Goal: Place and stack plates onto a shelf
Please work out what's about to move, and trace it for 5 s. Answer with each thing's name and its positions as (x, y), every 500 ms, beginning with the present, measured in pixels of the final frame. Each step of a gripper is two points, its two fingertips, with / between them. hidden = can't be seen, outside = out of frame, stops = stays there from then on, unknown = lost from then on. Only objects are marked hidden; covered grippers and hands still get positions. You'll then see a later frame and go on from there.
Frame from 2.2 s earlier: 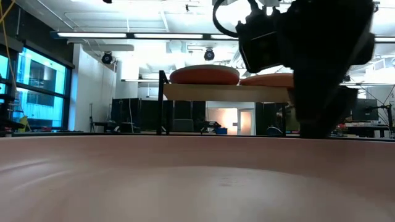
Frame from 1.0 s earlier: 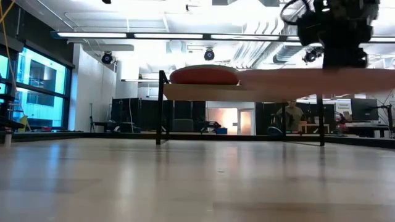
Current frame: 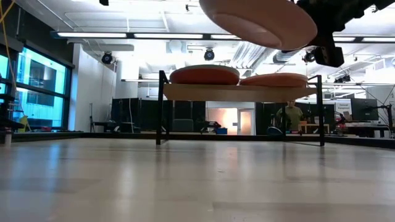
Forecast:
pink plate: (258, 18) (254, 17) (226, 42) (203, 62) (203, 62) (204, 69) (204, 71) (205, 71) (206, 70) stops
light orange plate: (273, 80) (273, 80) (273, 80) (273, 80) (273, 80) (273, 80) (273, 80) (277, 78) (283, 76) (289, 74) (282, 70)
orange plate: (273, 83) (273, 83) (273, 83) (273, 83) (273, 83) (273, 83) (273, 83) (277, 82) (283, 80) (288, 78) (282, 76)
robot's right gripper: (282, 50)/(282, 50) (280, 49)/(280, 49) (243, 45)/(243, 45) (231, 65)/(231, 65) (228, 62)/(230, 65) (226, 53)/(235, 62) (278, 46)/(286, 57) (275, 73)/(278, 75) (277, 85)/(278, 84) (285, 77)/(286, 77) (275, 70)/(275, 70)

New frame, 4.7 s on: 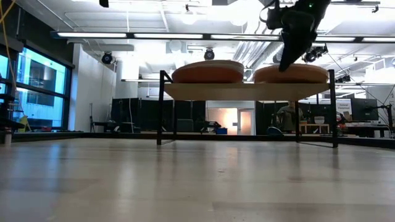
light orange plate: (291, 73) (283, 69) (284, 67) (283, 80) (281, 101) (280, 123) (280, 127) (280, 132) (280, 137) stops
orange plate: (291, 78) (282, 76) (283, 76) (282, 92) (281, 118) (280, 144) stops
robot's left gripper: outside outside outside outside outside outside outside (43, 23)/outside outside outside outside
robot's right gripper: (281, 71)/(282, 71) (277, 68)/(277, 68) (284, 55)/(284, 55) (280, 80)/(280, 80) (284, 118)/(284, 118) (267, 111)/(267, 111) (270, 111)/(272, 114) (284, 107)/(286, 112) (276, 106)/(279, 111) (273, 104)/(276, 110) (274, 87)/(277, 96)

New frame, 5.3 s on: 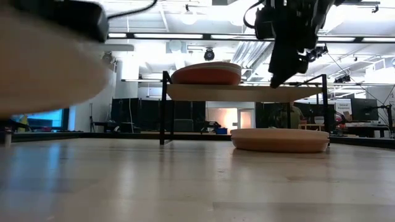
cream plate: (22, 65) (129, 23) (167, 38) (182, 39) (197, 39) (231, 41) (269, 50) (270, 60) (271, 71) (273, 75) (274, 77)
robot's left gripper: (49, 100)/(49, 100) (122, 53)/(122, 53) (143, 62)/(143, 62) (152, 57)/(152, 56) (157, 50)/(158, 49) (153, 16)/(156, 3) outside outside stops
robot's right gripper: (270, 74)/(273, 87) (218, 26)/(226, 50) (214, 26)/(223, 50) (216, 32)/(224, 50) (229, 56)/(229, 57) (254, 60)/(254, 60) (301, 47)/(301, 47) (306, 58)/(306, 58) (296, 68)/(302, 70) (293, 69)/(304, 72) (317, 66)/(318, 66)

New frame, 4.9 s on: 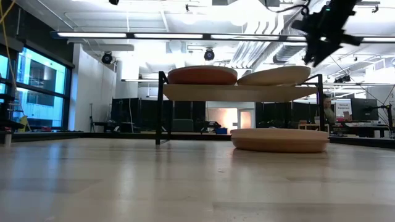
light orange plate: (280, 137) (280, 137) (280, 137) (280, 137) (280, 137) (280, 137) (280, 137) (280, 137) (280, 137) (286, 129) (296, 115)
orange plate: (280, 144) (280, 144) (280, 144) (280, 144) (280, 144) (280, 144) (280, 144) (280, 144) (280, 144) (286, 137) (296, 126)
cream plate: (274, 77) (274, 77) (270, 78) (267, 78) (267, 79) (260, 81) stops
robot's right gripper: (305, 64)/(312, 66) (313, 78)/(313, 78) (303, 77)/(303, 77) (300, 71)/(300, 71) (302, 71)/(302, 71) (294, 73)/(294, 73) (285, 56)/(285, 56) (340, 99)/(345, 103) (320, 135)/(335, 141) (322, 149)/(331, 152) (329, 131)/(329, 131)

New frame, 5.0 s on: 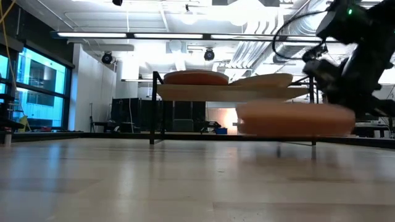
light orange plate: (296, 115) (283, 15) (267, 38) (259, 73) (259, 71) (261, 76) stops
orange plate: (296, 126) (279, 28) (266, 44) (260, 78) (260, 76) (261, 79) stops
robot's left gripper: outside outside outside outside outside outside outside outside outside (112, 19)/(112, 19) (112, 33)/(112, 33)
robot's right gripper: (329, 131)/(329, 131) (303, 61)/(303, 61) (293, 41)/(293, 41) (283, 72)/(283, 72) (279, 71)/(283, 72) (283, 56)/(290, 60) outside/(275, 7) outside outside outside outside

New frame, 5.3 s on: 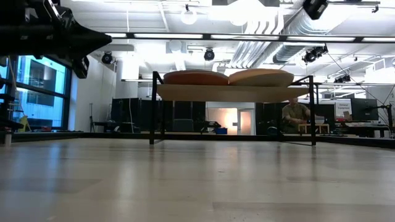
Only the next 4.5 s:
robot's left gripper: (112, 40)/(112, 40) (112, 41)/(112, 41) (112, 41)/(112, 41) (112, 41)/(112, 41) (103, 29)/(103, 29) (103, 53)/(103, 53) stops
robot's right gripper: outside (317, 14)/(317, 14) (319, 28)/(319, 28) (324, 38)/(323, 38) (329, 41)/(329, 41) stops

